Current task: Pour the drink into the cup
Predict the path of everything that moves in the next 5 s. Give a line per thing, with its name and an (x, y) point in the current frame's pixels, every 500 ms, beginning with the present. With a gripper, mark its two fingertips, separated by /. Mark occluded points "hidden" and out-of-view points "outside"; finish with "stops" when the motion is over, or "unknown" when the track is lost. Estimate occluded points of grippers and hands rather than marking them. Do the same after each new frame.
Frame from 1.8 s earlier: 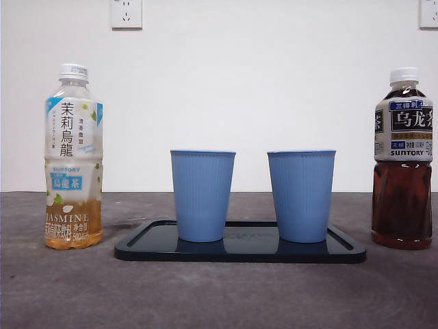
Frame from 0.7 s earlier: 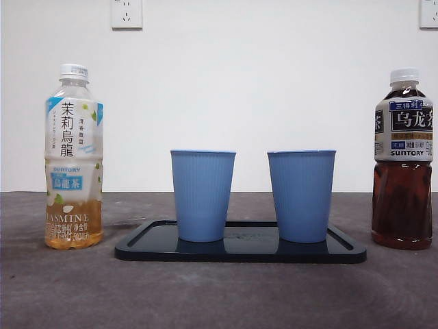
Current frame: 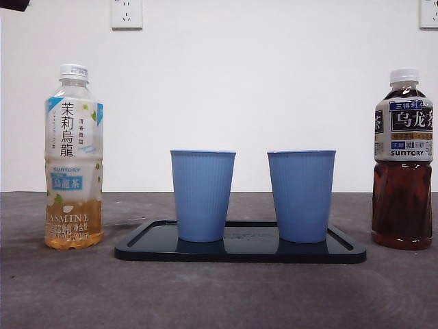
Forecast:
dark oolong tea bottle: (402, 161) (402, 161) (402, 161) (402, 161) (402, 161) (403, 161) (405, 161) (408, 160) (409, 145) (406, 125) (404, 116)
left gripper: (27, 9)/(68, 0) (12, 31)/(52, 0) (7, 42)/(45, 0) (11, 51)/(47, 0) (14, 55)/(50, 0) (15, 54)/(51, 0) stops
right gripper: outside outside (421, 33)/(437, 65) (400, 78)/(437, 102) (378, 124)/(434, 139) (369, 145)/(427, 157) (373, 152)/(424, 162) (379, 154)/(420, 158) (385, 152)/(419, 138) (394, 147)/(409, 124) (403, 142)/(401, 115)

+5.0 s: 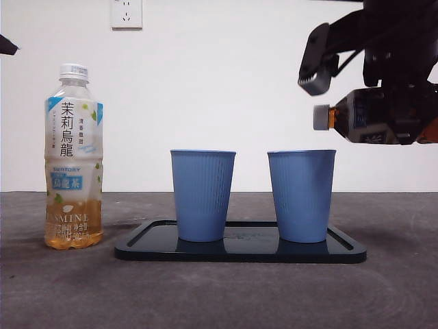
dark oolong tea bottle: (404, 115) (400, 119) (406, 97) (412, 98) (411, 131) (402, 151) (395, 158) (391, 160) stops
left gripper: (16, 51)/(52, 0) (21, 50)/(58, 0) (21, 50)/(58, 0) (21, 50)/(58, 0) (21, 51)/(58, 0) (21, 51)/(58, 0) (21, 51)/(58, 0) (21, 51)/(58, 0) (24, 64)/(63, 5) (17, 86)/(65, 33) (7, 106)/(64, 70)
right gripper: (404, 142)/(401, 114) (409, 145)/(396, 116) (397, 111)/(413, 94) (389, 102)/(426, 99) (382, 128)/(426, 134) (372, 144)/(416, 151) (365, 151)/(411, 159) (359, 153)/(412, 161) (355, 143)/(415, 151) (365, 119)/(425, 136) (388, 77)/(437, 109)

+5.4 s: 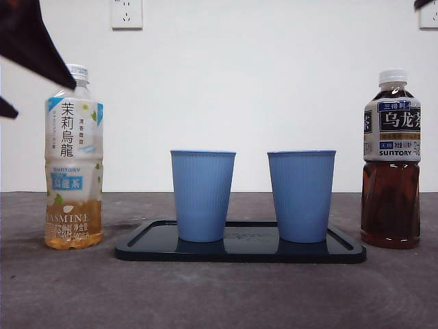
jasmine tea bottle: (74, 159) (74, 159) (73, 159) (70, 154) (68, 130) (84, 128) (87, 129) (85, 119) (90, 115) (89, 117) (78, 107)
left gripper: (16, 115)/(75, 87) (32, 153)/(92, 138) (51, 163)/(104, 155) (53, 158)/(101, 154) (60, 124)/(99, 137) (88, 123)/(106, 145) (97, 127)/(98, 152) (94, 119)/(86, 142) (97, 114)/(84, 135) (98, 118)/(93, 140) (73, 108)/(100, 120)

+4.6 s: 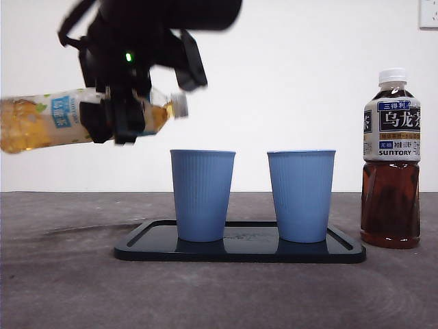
jasmine tea bottle: (88, 117) (76, 105) (83, 133) (89, 156) stops
left gripper: (98, 119)/(94, 141) (68, 106)/(100, 116) (66, 135)/(111, 136) (70, 160)/(117, 157) (62, 151)/(124, 146) outside outside outside outside outside outside

